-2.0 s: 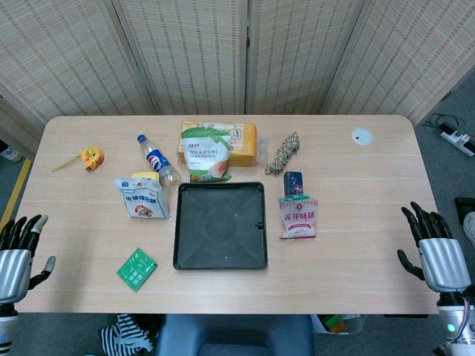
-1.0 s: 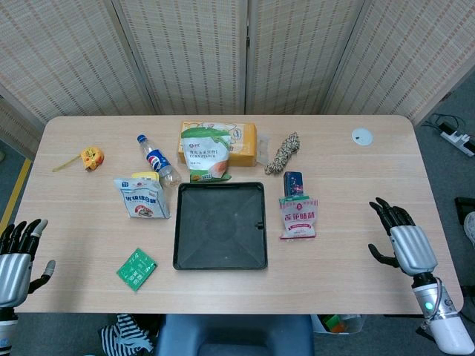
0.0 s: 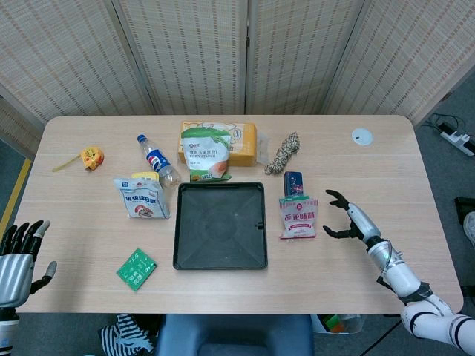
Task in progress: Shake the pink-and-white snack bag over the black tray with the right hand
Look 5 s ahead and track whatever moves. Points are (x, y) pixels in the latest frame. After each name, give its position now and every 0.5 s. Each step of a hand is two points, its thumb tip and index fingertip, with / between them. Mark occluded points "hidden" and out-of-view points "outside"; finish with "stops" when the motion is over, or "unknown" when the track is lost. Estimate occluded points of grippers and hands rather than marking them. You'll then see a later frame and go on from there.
pink-and-white snack bag: (298, 218) (298, 218) (295, 220) (287, 220) (281, 223) (277, 226) (274, 228) stops
right robot hand: (324, 227)/(326, 191) (303, 218)/(301, 193) (294, 211)/(297, 195) (291, 209)/(292, 197) (280, 217)/(276, 205) (275, 229)/(266, 212) (276, 238)/(268, 215) (275, 242)/(268, 216) (293, 240)/(291, 212) (296, 252)/(292, 218) (302, 255)/(297, 221)

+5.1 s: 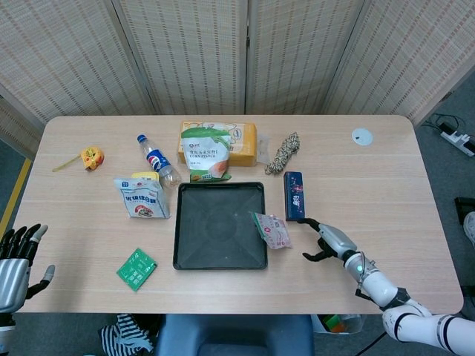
pink-and-white snack bag: (272, 231) (272, 231) (272, 231) (272, 231) (270, 230) (269, 226) (272, 216) (269, 208) (249, 202) (245, 206) (247, 206)
dark blue box: (294, 197) (292, 191) (292, 188) stops
right robot hand: (304, 254)/(298, 221) (296, 245)/(292, 214) (292, 246)/(287, 212) (292, 249)/(283, 213) (284, 246)/(274, 213) (280, 242)/(273, 213) (280, 233)/(275, 204) (280, 223)/(272, 191) (269, 208)/(255, 181) (266, 209)/(250, 185) (266, 210)/(251, 186)

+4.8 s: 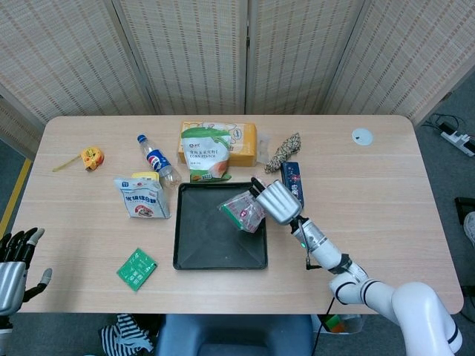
pink-and-white snack bag: (246, 209) (248, 202) (250, 203) (253, 201) (252, 198) (252, 198) (255, 201) stops
right robot hand: (265, 212)/(249, 189) (266, 206)/(252, 181) (267, 209)/(253, 185) (267, 207)/(257, 184) (266, 205)/(255, 181) (264, 207)/(253, 183) (264, 211)/(254, 186) stops

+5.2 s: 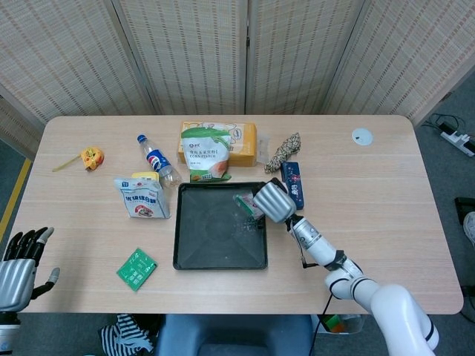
pink-and-white snack bag: (255, 203) (260, 202) (272, 203) (280, 203) (286, 209) (284, 216) (280, 215) (279, 212) (277, 217) (276, 222) (276, 222)
left robot hand: (58, 268)/(53, 228) (59, 268)/(53, 228) (61, 269)/(56, 228) (61, 270)/(56, 229) (63, 270)/(59, 228) (67, 269)/(63, 228) (68, 269)/(64, 227) (68, 269)/(65, 227) (68, 268)/(64, 227) (65, 265)/(60, 223) (60, 261)/(53, 220)
right robot hand: (263, 211)/(253, 190) (272, 213)/(264, 188) (275, 218)/(281, 191) (278, 218)/(289, 191) (284, 224)/(295, 196) (283, 230)/(292, 203) (281, 229)/(285, 202) (284, 226)/(282, 197) (287, 229)/(283, 194) (304, 233)/(301, 193) (326, 233)/(321, 192)

